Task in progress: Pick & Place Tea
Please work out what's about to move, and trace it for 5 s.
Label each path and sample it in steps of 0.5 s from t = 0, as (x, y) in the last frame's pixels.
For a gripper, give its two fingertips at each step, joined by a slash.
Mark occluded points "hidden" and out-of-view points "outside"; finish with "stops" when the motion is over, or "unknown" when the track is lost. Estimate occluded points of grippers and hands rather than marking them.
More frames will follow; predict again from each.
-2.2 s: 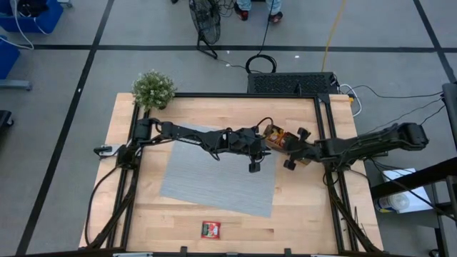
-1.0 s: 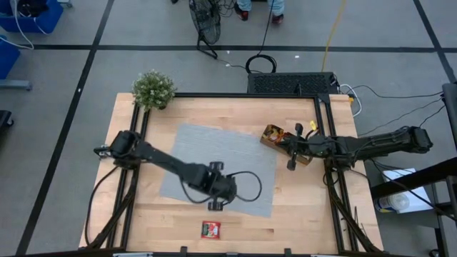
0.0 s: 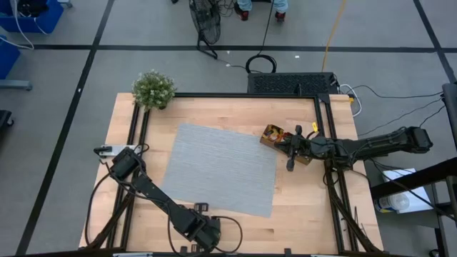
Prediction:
red tea packet: hidden hidden hidden hidden hidden (205, 191) (223, 172) (236, 159) (240, 156) (242, 153) (248, 148)
robot's left gripper: (207, 227)/(207, 232) (207, 216)/(208, 222) (193, 200)/(193, 203) (191, 196)/(191, 199) (194, 200)/(198, 209) (199, 205)/(201, 211) (212, 190)/(212, 190) (237, 158)/(236, 158) (240, 156)/(240, 157) (241, 156)/(241, 157) (245, 169)/(244, 172)
robot's right gripper: (273, 144)/(273, 144) (273, 144)/(273, 144) (273, 144)/(273, 144) (273, 144)/(273, 144) (273, 144)/(273, 144) (273, 144)/(273, 144) (272, 147)/(272, 147) (257, 147)/(258, 142) (250, 152)/(248, 146) (246, 152)/(244, 149) (249, 145)/(249, 145)

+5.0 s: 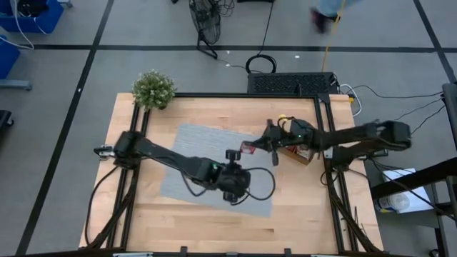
red tea packet: (248, 148) (285, 140) (288, 141) stops
robot's left gripper: (245, 169)/(244, 172) (231, 162)/(231, 165) (220, 156)/(220, 157) (220, 155)/(220, 157) (220, 155)/(220, 157) (220, 155)/(220, 157) (220, 155)/(220, 157) (220, 155)/(220, 157) (220, 155)/(220, 157) (220, 155)/(220, 157) (200, 152)/(200, 154)
robot's right gripper: (249, 145)/(249, 145) (281, 135)/(281, 135) (288, 139)/(288, 139) (287, 141)/(287, 141) (287, 141)/(288, 139) (284, 139)/(288, 133) (281, 147)/(281, 146) (283, 147)/(283, 147) (285, 147)/(285, 147) (282, 146)/(282, 146) (281, 148)/(281, 148)

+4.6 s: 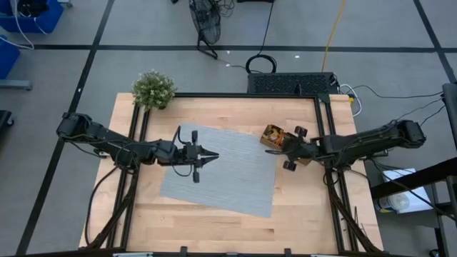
robot's left gripper: (220, 155)/(220, 157) (194, 151)/(194, 153) (181, 154)/(181, 155) stops
robot's right gripper: (281, 146)/(281, 146) (283, 151)/(283, 151) (289, 166)/(289, 166) stops

